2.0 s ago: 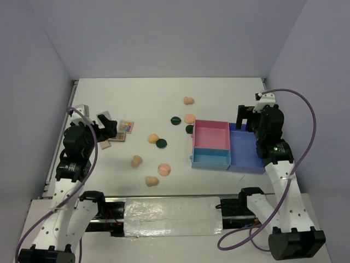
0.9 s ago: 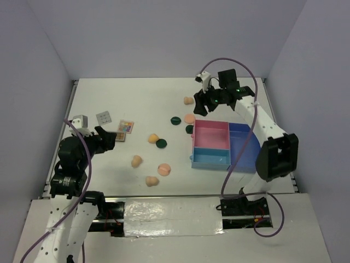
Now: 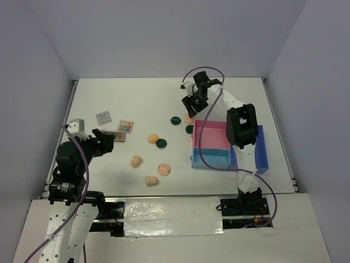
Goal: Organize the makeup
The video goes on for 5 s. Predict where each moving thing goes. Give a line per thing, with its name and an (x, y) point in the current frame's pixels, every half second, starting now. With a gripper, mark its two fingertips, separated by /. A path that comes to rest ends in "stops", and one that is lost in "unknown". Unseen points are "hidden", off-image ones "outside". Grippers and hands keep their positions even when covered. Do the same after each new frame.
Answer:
round peach powder puff: (190, 118) (190, 118) (189, 118) (190, 115) (196, 110) (207, 126) (207, 129) (208, 140) stops
robot's left gripper: (99, 137)/(113, 135) (98, 137)/(113, 134) (98, 137)/(113, 134) (103, 137)/(113, 136) (116, 138)/(124, 138) (131, 141)/(134, 141) (143, 148)/(150, 147) (153, 146)/(160, 145) (165, 145)/(172, 144) (163, 139)/(171, 139) (162, 141)/(168, 141)
robot's right gripper: (190, 118)/(197, 113) (187, 121)/(193, 116) (189, 119)/(190, 119) (187, 109)/(187, 109) (196, 110)/(196, 110) (208, 128)/(208, 128) (207, 129)/(210, 126) (206, 130)/(211, 126) (204, 125)/(209, 121) stops

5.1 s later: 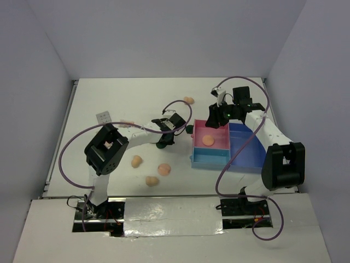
round dark green powder puff: (161, 144) (161, 145) (178, 137) (203, 136) (217, 145) stops
round dark green powder puff: (190, 129) (190, 129) (190, 129) hidden hidden (190, 129) (190, 129) (190, 129) (190, 129) (188, 129) (180, 121)
robot's left gripper: (163, 141)/(167, 141) (165, 142)/(165, 142) (183, 133)/(183, 133) (207, 133)/(207, 133) (207, 132)/(210, 133) (179, 125)/(185, 125) (140, 138)/(151, 137) (135, 143)/(145, 141) stops
robot's right gripper: (206, 125)/(211, 121) (206, 124)/(211, 121) (206, 124)/(211, 121) (211, 121)/(216, 118) (211, 121)/(216, 118) (199, 116)/(205, 109) (185, 126)/(189, 116) (187, 133)/(190, 124) (188, 132)/(190, 126) (187, 131)/(187, 131) (172, 120)/(172, 120)

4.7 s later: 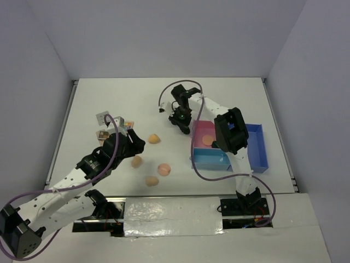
round dark green powder puff: (185, 130) (177, 116) (205, 128) (205, 136) stops
round dark green powder puff: (176, 121) (176, 121) (176, 121) (176, 121) (176, 121) (176, 121) (176, 121) (176, 121) (175, 121) (176, 124) (185, 125)
robot's left gripper: (134, 144)/(144, 141) (134, 145)/(145, 143) (139, 146)/(149, 144) (143, 145)/(152, 143) (158, 134)/(161, 133) (172, 120)/(181, 119) (172, 117)/(180, 118) (171, 118)/(179, 120) (174, 120)/(176, 120) (175, 122)/(175, 122) (183, 120)/(183, 120)
robot's right gripper: (182, 131)/(182, 131) (175, 115)/(175, 115) (203, 125)/(204, 125) (202, 126)/(206, 123) (206, 121)/(209, 118) (206, 119)/(211, 115) stops

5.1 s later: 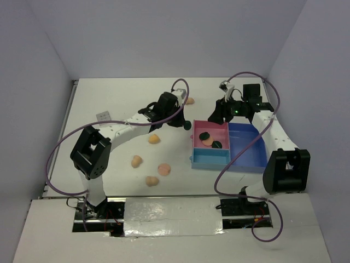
round dark green powder puff: (187, 125) (200, 135) (201, 142) (199, 146) hidden hidden hidden hidden (199, 146) stops
round peach powder puff: (164, 169) (164, 169) (164, 169) (164, 169) (164, 169) (164, 169) hidden hidden (180, 133) (195, 134) (205, 139)
robot's left gripper: (185, 122)/(185, 122) (202, 131)/(202, 131) (202, 132)/(204, 132) (178, 122)/(185, 123) (137, 138)/(148, 136) (121, 146)/(132, 142) (117, 149)/(129, 144) (117, 149)/(129, 144) (123, 149)/(133, 146) (128, 150)/(138, 146) (128, 150)/(139, 146)
robot's right gripper: (208, 119)/(213, 115) (214, 117)/(219, 113) (213, 117)/(219, 113) (205, 128)/(208, 120) (174, 168)/(170, 150) (165, 179)/(165, 164) (163, 174)/(165, 162) (164, 168)/(164, 166) (178, 136)/(178, 135) (203, 128)/(205, 126) (203, 136)/(210, 129)

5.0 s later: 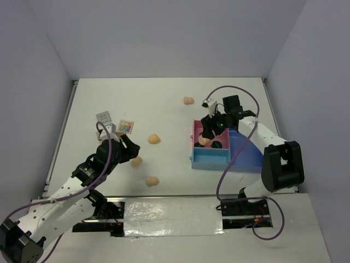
beige gourd-shaped makeup sponge: (189, 101) (189, 101) (189, 101) (189, 101) (189, 101) (189, 101) (189, 101) (188, 100) (195, 103) (213, 115) (234, 135)
robot's right gripper: (203, 136)/(210, 129) (198, 129)/(206, 117) (179, 145)/(179, 132) (178, 105)/(190, 95) (183, 102)/(195, 97) (181, 103)/(192, 99) (182, 103)/(191, 100) (187, 101)/(187, 101) (189, 99)/(189, 99) (216, 115)/(216, 115) (237, 138)/(237, 137)

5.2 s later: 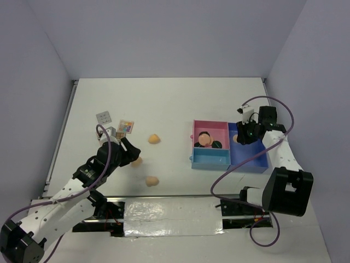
beige gourd-shaped makeup sponge: (137, 161) (137, 161) (137, 161) (137, 161) (139, 159) (157, 150) (195, 144) (236, 146) (240, 147) (243, 150) (255, 157)
robot's left gripper: (129, 154)/(139, 150) (131, 159)/(141, 154) (132, 159)/(141, 156) (133, 160)/(141, 158) (136, 159)/(138, 158) (152, 152)/(153, 152) (197, 140)/(198, 140) (235, 145)/(235, 145) (240, 146)/(241, 146) (236, 146)/(240, 146) (235, 146)/(238, 146)
robot's right gripper: (238, 140)/(242, 139) (234, 141)/(248, 134) (232, 129)/(241, 121) (224, 134)/(231, 125) (223, 134)/(229, 126) (223, 132)/(229, 123) (228, 114)/(231, 110) (230, 107)/(232, 104) (232, 107)/(233, 105) stops

